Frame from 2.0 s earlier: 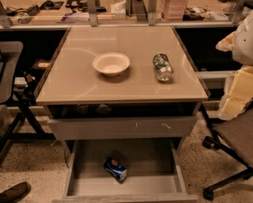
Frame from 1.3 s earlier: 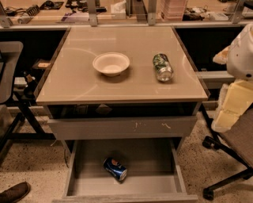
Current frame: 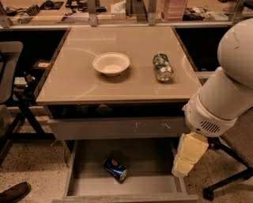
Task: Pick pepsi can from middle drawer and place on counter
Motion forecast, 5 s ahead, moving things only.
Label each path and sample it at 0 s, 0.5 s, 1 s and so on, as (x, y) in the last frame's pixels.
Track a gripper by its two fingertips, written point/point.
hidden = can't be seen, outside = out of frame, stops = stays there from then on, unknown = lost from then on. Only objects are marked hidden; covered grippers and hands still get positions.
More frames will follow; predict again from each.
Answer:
robot gripper: (178, 174)/(183, 109) (161, 183)/(172, 128) (153, 186)/(166, 136) (147, 188)/(161, 142) (136, 194)/(152, 149) (125, 198)/(142, 155) (114, 199)/(132, 158) (109, 196)/(128, 158) (108, 195)/(128, 159) (107, 194)/(127, 160) (104, 191)/(123, 159)

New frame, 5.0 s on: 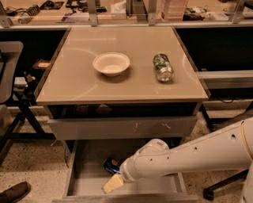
robot gripper: (104, 191)/(123, 159) (104, 188)/(122, 156) (104, 182)/(122, 153) (105, 173)/(123, 149) (106, 171)/(123, 149) (107, 173)/(124, 151) (108, 174)/(123, 155) (109, 181)/(125, 160) (107, 185)/(123, 161) (106, 183)/(122, 160) (105, 181)/(121, 159)

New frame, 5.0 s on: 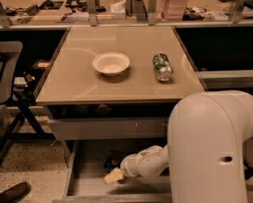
blue pepsi can: (115, 169) (115, 169) (114, 169) (114, 169) (115, 168) (115, 167) (115, 167) (112, 169) (111, 170) (112, 167) (110, 163)
robot gripper: (105, 181)/(121, 159) (104, 182)/(120, 161) (103, 183)/(120, 162) (104, 182)/(120, 162) (107, 178)/(120, 163) (110, 175)/(121, 164) (111, 174)/(121, 165) (108, 177)/(118, 166) (107, 178)/(118, 167) (108, 177)/(120, 165) (106, 173)/(120, 161)

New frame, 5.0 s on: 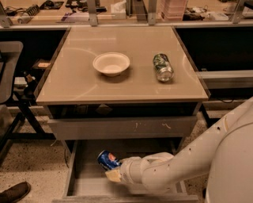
blue pepsi can: (110, 163) (112, 163) (117, 163) (116, 163) (111, 161) (107, 156) (94, 151) (90, 148) (77, 141) (65, 132) (61, 130)
robot gripper: (106, 173)/(120, 161) (108, 173)/(122, 161) (112, 173)/(126, 161) (111, 173)/(126, 160) (107, 171)/(122, 158) (102, 167)/(118, 152) (89, 163)/(106, 147) (85, 161)/(102, 144) (74, 155)/(91, 136) (62, 147)/(80, 126) (59, 144)/(77, 123)

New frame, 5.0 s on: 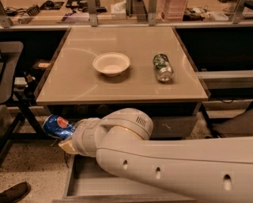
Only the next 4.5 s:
blue pepsi can: (61, 130) (62, 115) (63, 99) (60, 87) (60, 78) (62, 72) (67, 70) (65, 73) stops
robot gripper: (59, 144)/(77, 123) (61, 130)/(78, 110) (62, 114)/(78, 96) (59, 101)/(75, 84) (60, 91)/(75, 75) (62, 85)/(76, 69) (67, 82)/(79, 67) (65, 84)/(77, 69) stops

